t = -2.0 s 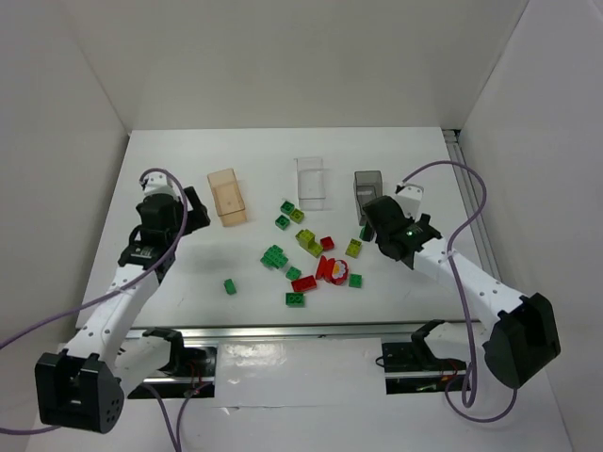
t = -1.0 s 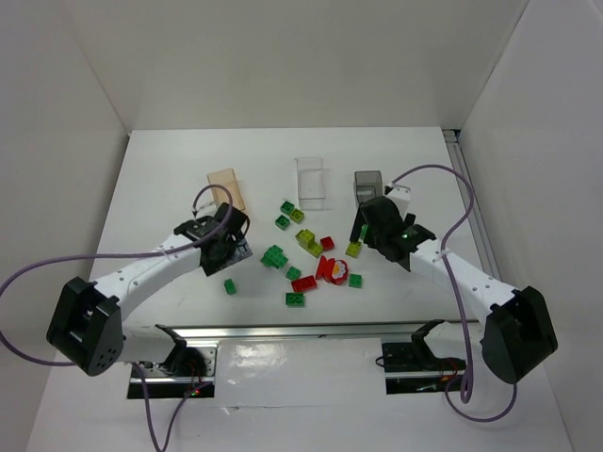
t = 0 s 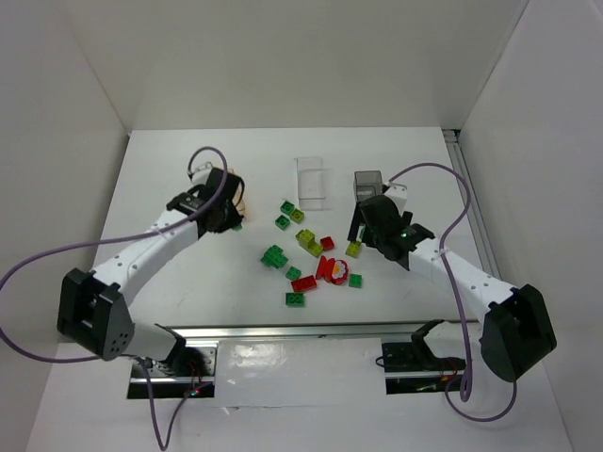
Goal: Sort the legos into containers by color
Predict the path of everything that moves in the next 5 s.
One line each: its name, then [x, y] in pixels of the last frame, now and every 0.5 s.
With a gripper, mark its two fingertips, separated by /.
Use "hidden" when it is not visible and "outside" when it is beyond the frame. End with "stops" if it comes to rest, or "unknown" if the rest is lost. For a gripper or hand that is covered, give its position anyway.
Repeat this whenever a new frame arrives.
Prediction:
small green rectangular brick: [236, 224] [217, 197] [224, 189] [228, 186] [228, 186] hidden [228, 186] hidden hidden [228, 186] [228, 186]
green square brick: [282, 222] [282, 222] [282, 222] [280, 221] [277, 219] [267, 211] [224, 199] hidden hidden [223, 196] [223, 196]
robot's left gripper: [229, 222]/[234, 219] [207, 195]/[230, 184] [247, 217]/[271, 213] [265, 230]/[291, 233] [271, 219]/[282, 220] [258, 204]/[267, 204] [210, 193]/[236, 186] [270, 207]/[294, 206] [262, 223]/[287, 221] [261, 261]/[283, 251] [262, 263]/[287, 248]
robot's right gripper: [356, 231]/[387, 238] [357, 225]/[389, 232] [359, 226]/[390, 233] [359, 226]/[390, 233] [357, 228]/[388, 235] [355, 230]/[386, 237] [351, 230]/[382, 236] [349, 233]/[380, 238] [348, 233]/[380, 238] [344, 239]/[376, 242] [344, 239]/[376, 242]

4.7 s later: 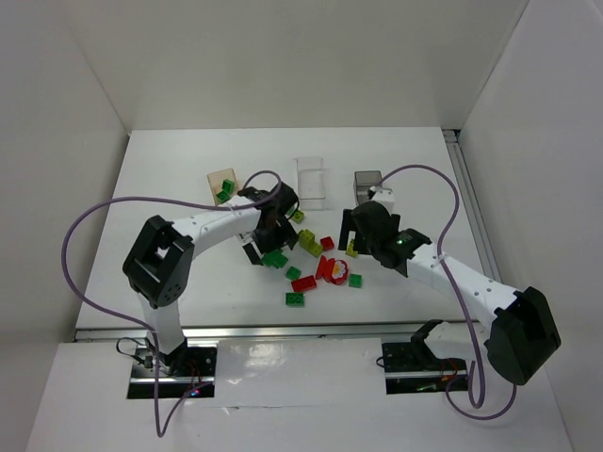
green square brick: [280, 261] [282, 260] [284, 258] [285, 241] [290, 216] [292, 209] [290, 208] [290, 206] [288, 208] [285, 215] [286, 217]
long green brick: [270, 253] [274, 253] [277, 252] [280, 235] [284, 214] [282, 211] [278, 211] [280, 208] [278, 209] [275, 213] [255, 202]
small green brick: [274, 257] [277, 256] [280, 255] [283, 238] [287, 215] [287, 211] [284, 211] [285, 209] [283, 211] [279, 215] [258, 204]
robot's left gripper: [262, 263]/[288, 249] [263, 264]/[288, 248] [269, 262]/[287, 251] [272, 248]/[291, 239] [283, 207]/[298, 202] [288, 207]/[290, 203] [289, 220]/[288, 206] [290, 214]/[288, 199] [288, 215]/[286, 201] [287, 220]/[285, 206] [271, 212]/[269, 199]
robot's right gripper: [344, 239]/[376, 242] [344, 239]/[376, 242] [344, 241]/[376, 243] [343, 245]/[374, 246] [308, 231]/[333, 223] [302, 228]/[323, 218] [307, 212]/[316, 211] [300, 210]/[307, 214] [292, 204]/[298, 211] [285, 206]/[289, 211] [296, 213]/[299, 216]

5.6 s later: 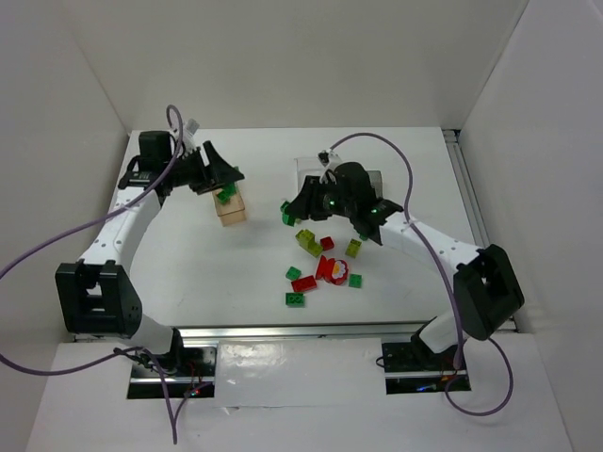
green square brick: [288, 218] [262, 205] [237, 204] [231, 206] hidden hidden hidden hidden hidden hidden hidden
long green brick: [229, 186] [209, 223] [200, 240] [216, 245] [254, 246] hidden [264, 247] [262, 241] [267, 211] [271, 205] [270, 206]
small green brick: [231, 189] [211, 228] [203, 245] [218, 249] [256, 250] hidden [265, 250] [264, 244] [272, 212] [277, 205] [276, 207]
robot's left gripper: [227, 184]/[240, 177] [198, 221]/[220, 215] [186, 246]/[208, 237] [202, 246]/[224, 239] [248, 250]/[268, 249] [251, 252]/[278, 252] [253, 252]/[271, 251] [257, 246]/[267, 245] [259, 216]/[269, 216] [264, 218]/[273, 218] [264, 220]/[273, 221]
robot's right gripper: [287, 209]/[296, 209] [259, 197]/[268, 195] [221, 191]/[235, 187] [248, 202]/[270, 198] [315, 194]/[340, 195] [321, 202]/[348, 203] [323, 206]/[349, 207] [322, 208]/[348, 209] [302, 207]/[320, 210] [279, 216]/[292, 219] [275, 208]/[282, 210]

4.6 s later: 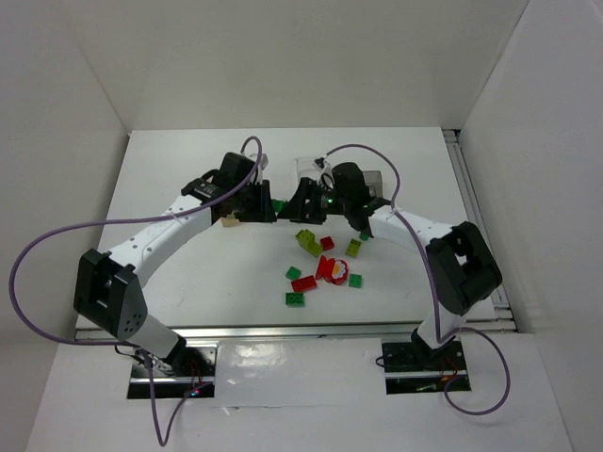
long green brick: [271, 205] [270, 206] [269, 204] [219, 192] [221, 201] stops
small green brick: [278, 205] [275, 207] [279, 213] [289, 214] [279, 204] [232, 186] [203, 192] [185, 195] stops
robot's left gripper: [264, 218]/[273, 219] [263, 220]/[273, 221] [260, 217]/[269, 217] [218, 197]/[227, 195] [204, 196]/[230, 189] [163, 193]/[188, 176] [159, 207]/[182, 188] [165, 208]/[185, 193] [164, 204]/[183, 191] [168, 203]/[185, 192] [174, 202]/[193, 189]
robot's right gripper: [278, 215]/[290, 218] [275, 208]/[279, 209] [281, 213]/[283, 214] [295, 215]/[297, 215] [284, 204]/[286, 204] [236, 187]/[238, 187] [226, 203]/[245, 199] [253, 195]/[270, 192] [275, 192]/[292, 190] [277, 196]/[294, 194] [278, 198]/[294, 196]

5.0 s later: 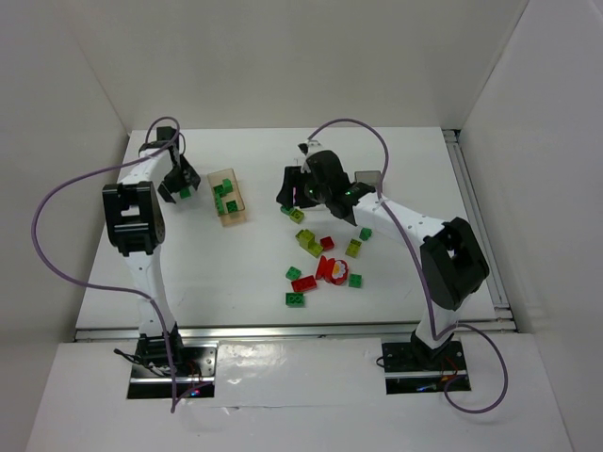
small green brick: [185, 192] [184, 193] [208, 174] [229, 198] hidden [230, 200] [230, 200] [230, 200] hidden hidden [230, 200]
green square brick: [293, 273] [293, 273] [293, 273] [293, 273] [293, 273] [293, 273] [284, 267] [269, 258] [265, 247] [246, 217] [224, 189]
robot's left gripper: [174, 201]/[193, 189] [180, 193]/[186, 191] [203, 174]/[209, 172] [219, 198]/[240, 190] [254, 226]/[278, 224] [281, 271]/[303, 274] [281, 269]/[296, 270] [251, 252]/[277, 253] [262, 254]/[270, 255] [239, 198]/[247, 197] [212, 185]/[233, 179]
robot's right gripper: [277, 199]/[294, 197] [278, 200]/[294, 198] [284, 210]/[300, 208] [290, 204]/[311, 202] [307, 217]/[329, 215] [345, 216]/[370, 219] [342, 221]/[367, 224] [340, 224]/[364, 226] stops

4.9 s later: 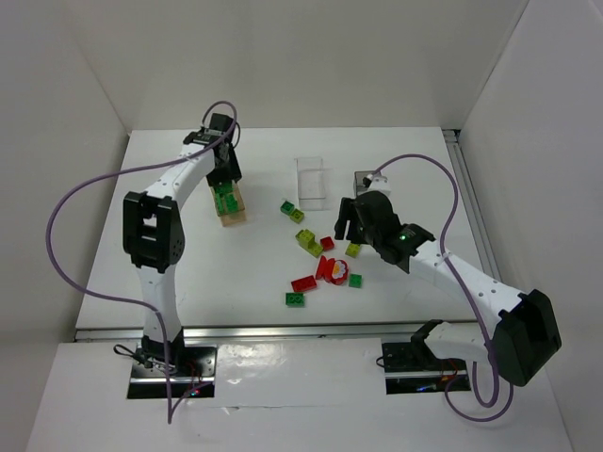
wide green brick: [295, 299] [295, 299] [295, 299] [295, 299] [289, 287] [233, 199] [223, 186] hidden hidden hidden hidden
green square brick: [287, 207] [287, 207] [287, 207] [287, 207] [287, 207] [287, 207] [287, 207] [287, 207] [285, 207] [280, 204] [274, 201]
robot's left gripper: [219, 185]/[233, 181] [239, 199]/[258, 197] [274, 283]/[304, 287] [276, 299]/[304, 299] [279, 288]/[295, 288] [228, 198]/[242, 194] [211, 177]/[233, 169] [245, 196]/[267, 194] [269, 209]/[290, 208] [260, 208]/[281, 206] [261, 205]/[284, 206]
robot's right gripper: [337, 226]/[361, 228] [337, 226]/[361, 228] [346, 220]/[372, 224] [353, 216]/[381, 221] [352, 216]/[380, 222] [352, 217]/[380, 223] [351, 219]/[378, 225] [348, 220]/[374, 225] stops

